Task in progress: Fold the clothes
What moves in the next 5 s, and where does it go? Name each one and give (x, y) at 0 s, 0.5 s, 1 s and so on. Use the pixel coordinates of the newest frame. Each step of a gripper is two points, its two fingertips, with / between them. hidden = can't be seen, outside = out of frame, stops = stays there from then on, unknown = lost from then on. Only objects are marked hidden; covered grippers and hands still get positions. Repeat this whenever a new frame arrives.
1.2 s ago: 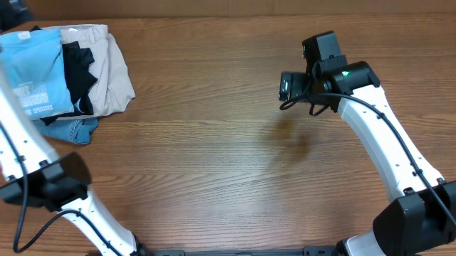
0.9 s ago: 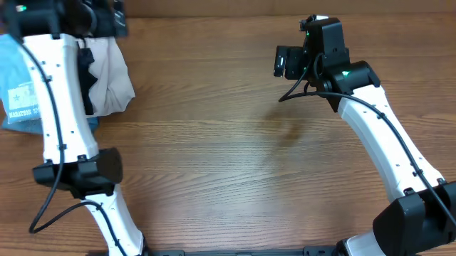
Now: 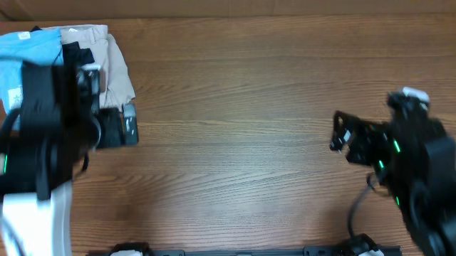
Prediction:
robot's left gripper: (84, 124)/(133, 119) (74, 178)/(127, 174) (83, 201)/(133, 197) (83, 201)/(133, 197) (83, 201)/(133, 197) (83, 201)/(133, 197) (83, 201)/(133, 197) (83, 201)/(133, 197) (85, 168)/(134, 164) (119, 143)/(160, 146) (124, 149)/(162, 151)
robot's right gripper: (337, 116)/(381, 126) (342, 148)/(382, 158) (341, 150)/(382, 161) (350, 141)/(389, 154) (344, 137)/(384, 139) (328, 145)/(367, 141) stops

